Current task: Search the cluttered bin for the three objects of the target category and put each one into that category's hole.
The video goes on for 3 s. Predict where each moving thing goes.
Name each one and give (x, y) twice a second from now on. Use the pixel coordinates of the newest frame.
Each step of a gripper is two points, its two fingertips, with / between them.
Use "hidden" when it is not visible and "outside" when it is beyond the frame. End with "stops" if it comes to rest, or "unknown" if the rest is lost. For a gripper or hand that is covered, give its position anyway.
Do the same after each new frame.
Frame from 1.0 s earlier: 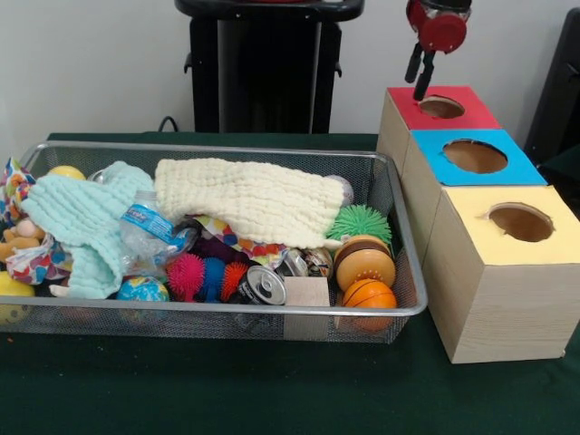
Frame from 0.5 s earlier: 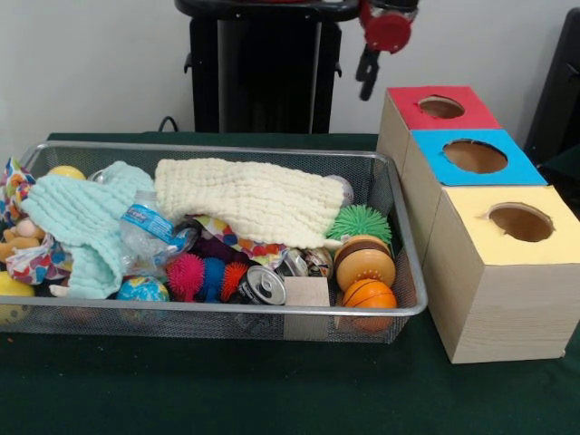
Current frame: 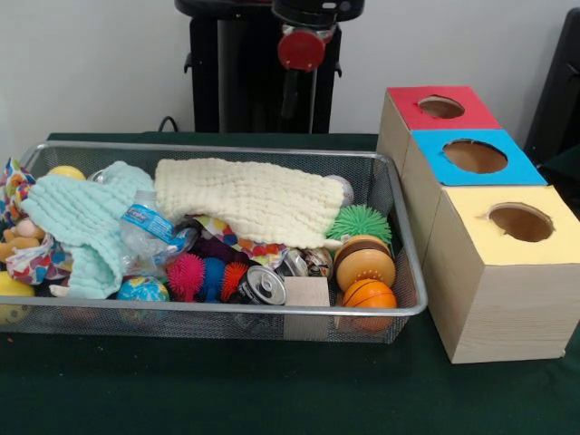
gripper: (283, 111)/(283, 96) (236, 127)/(235, 112) (178, 153)/(171, 138) (122, 175)/(111, 159) (110, 189)/(95, 174) (91, 209)/(77, 194) (54, 219)/(42, 204)

